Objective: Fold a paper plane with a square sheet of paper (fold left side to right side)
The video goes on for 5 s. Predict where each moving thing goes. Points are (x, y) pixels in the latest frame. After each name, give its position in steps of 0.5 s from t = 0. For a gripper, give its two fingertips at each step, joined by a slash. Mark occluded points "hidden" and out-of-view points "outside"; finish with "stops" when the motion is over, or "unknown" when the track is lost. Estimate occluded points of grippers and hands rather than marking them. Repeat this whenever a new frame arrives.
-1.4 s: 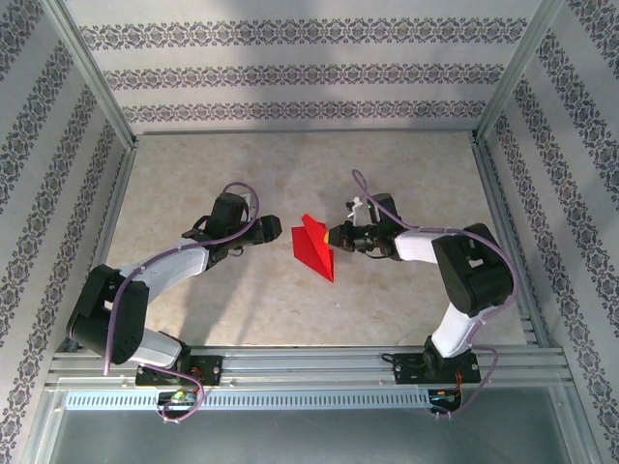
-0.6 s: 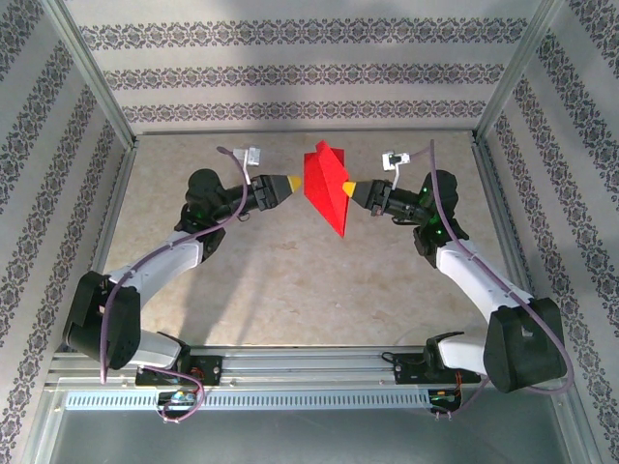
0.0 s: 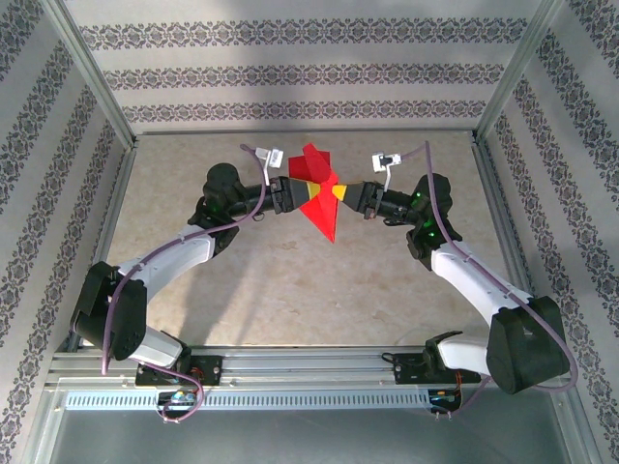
red folded paper: (317, 187) (318, 186) (319, 185) (321, 186) (322, 188) (324, 190) (325, 203) (324, 228) (326, 232) stops
robot's left gripper: (316, 186)/(320, 188) (317, 189)/(318, 189) (315, 187)/(316, 187) (318, 188)/(318, 188) (319, 188)/(319, 189) (319, 190)/(321, 191) (279, 185)/(292, 189) (196, 193)/(220, 190) (158, 202)/(186, 194) (166, 202)/(194, 195) (180, 203)/(213, 198)
robot's right gripper: (334, 189)/(334, 189) (331, 190)/(331, 190) (335, 189)/(337, 189) (341, 206)/(350, 204) (329, 205)/(335, 205) (331, 202)/(331, 202) (329, 214)/(329, 214) (324, 232)/(325, 232) (327, 236)/(327, 236) (318, 248)/(329, 237) (313, 248)/(341, 231)

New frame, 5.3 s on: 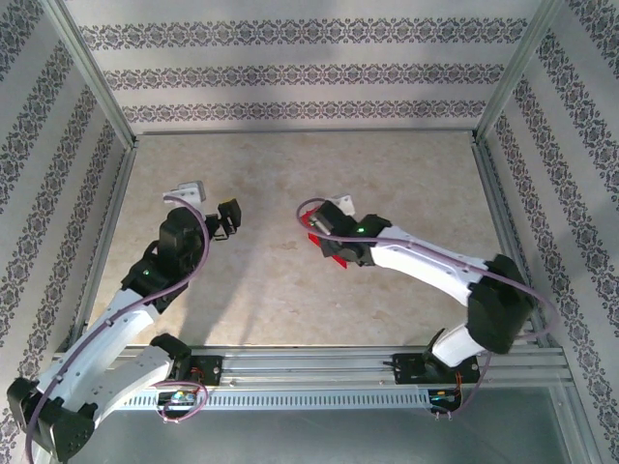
red folded paper: (327, 233) (327, 233) (327, 233) (327, 233) (323, 233) (316, 225) (318, 218) (321, 227) (321, 236) (322, 248) (323, 256)
robot's left gripper: (198, 205)/(231, 201) (250, 220)/(272, 216) (287, 231)/(304, 224) (303, 231)/(313, 226) (314, 226)/(314, 225) (304, 215)/(304, 214) (310, 212)/(310, 212) (310, 217)/(311, 218) (309, 223)/(309, 223) (298, 228)/(310, 232) (286, 240)/(302, 247)
robot's right gripper: (332, 237)/(367, 227) (374, 230)/(410, 234) (395, 236)/(421, 253) (391, 233)/(416, 249) (390, 232)/(413, 247) (370, 227)/(388, 236) (347, 220)/(356, 220) (332, 221)/(335, 220) (332, 214)/(334, 214) (331, 220)/(331, 220) (336, 236)/(336, 236)

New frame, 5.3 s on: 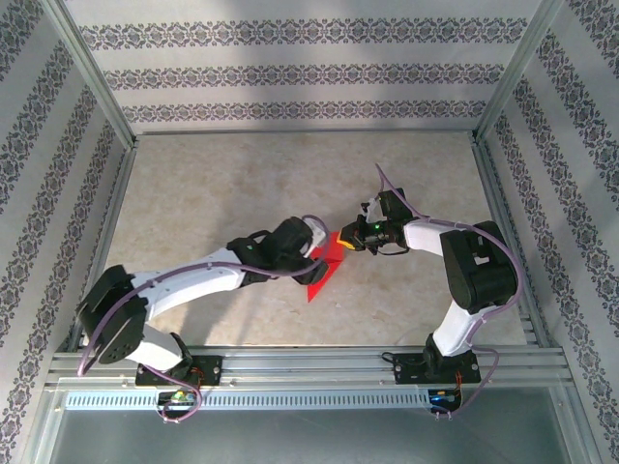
robot's left gripper: (305, 253)/(322, 267) (326, 266)/(341, 284) (322, 267)/(333, 280) (319, 273)/(324, 279) (323, 277)/(325, 279) (323, 280)/(324, 281) (317, 266)/(318, 266) stops
robot's right gripper: (338, 240)/(338, 240) (338, 239)/(338, 239) (338, 239)/(338, 239) (338, 239)/(338, 239) (340, 240)/(342, 241) (371, 230)/(376, 235) (372, 232)/(380, 240) (364, 229)/(371, 236) (345, 238)/(351, 243) (332, 241)/(338, 246) (325, 237)/(331, 242)

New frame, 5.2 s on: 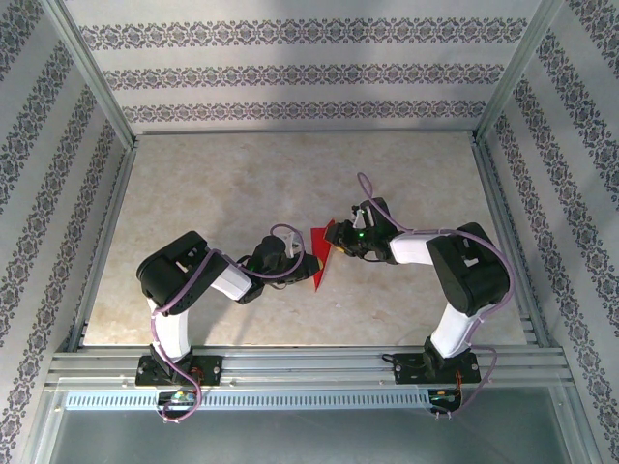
robot's left gripper: (321, 264)/(321, 264) (321, 265)/(321, 264) (320, 265)/(322, 264) (316, 264)/(321, 262) (307, 260)/(317, 256) (313, 256)/(318, 253) (314, 256)/(314, 255) stops

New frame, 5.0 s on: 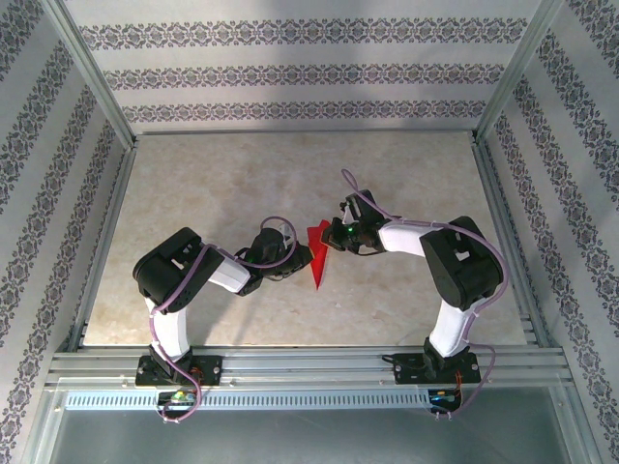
robot's left gripper: (312, 255)/(312, 255) (312, 255)/(312, 255) (312, 255)/(312, 255) (300, 250)/(305, 248) (309, 244)/(310, 243) (318, 264)/(318, 264) (319, 271)/(320, 270) (319, 274)/(320, 273) (319, 275)/(319, 274) stops

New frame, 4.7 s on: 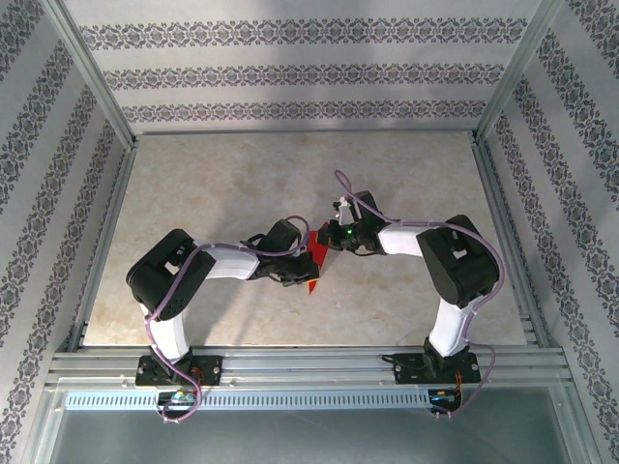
robot's left gripper: (318, 278)/(319, 278) (318, 279)/(318, 279) (317, 279)/(318, 279) (316, 280)/(317, 280) (315, 281)/(316, 281) (315, 281)/(316, 281) (315, 281)/(316, 281) (318, 273)/(319, 272) (318, 284)/(319, 283) (316, 289)/(316, 289) (315, 290)/(315, 290)
robot's right gripper: (317, 240)/(317, 240) (321, 242)/(321, 242) (328, 234)/(328, 234) (338, 220)/(339, 220) (329, 229)/(329, 229) (313, 254)/(313, 254) stops

